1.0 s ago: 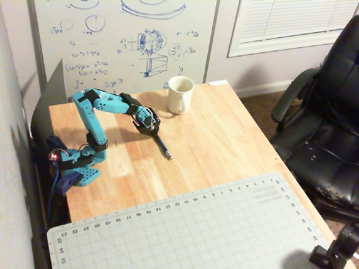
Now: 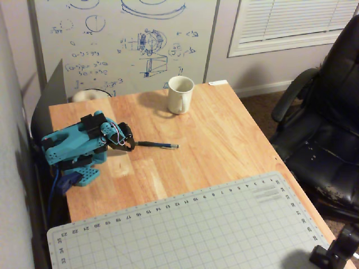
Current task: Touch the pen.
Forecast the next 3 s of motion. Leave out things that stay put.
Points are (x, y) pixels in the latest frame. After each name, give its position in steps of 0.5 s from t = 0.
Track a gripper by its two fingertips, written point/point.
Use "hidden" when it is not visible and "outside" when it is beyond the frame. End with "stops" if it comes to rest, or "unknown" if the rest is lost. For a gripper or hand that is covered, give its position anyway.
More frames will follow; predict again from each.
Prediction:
robot gripper: (131, 151)/(134, 149) (133, 147)/(136, 145) (135, 142)/(137, 141) (139, 139)/(141, 138) (147, 140)/(150, 139) stops

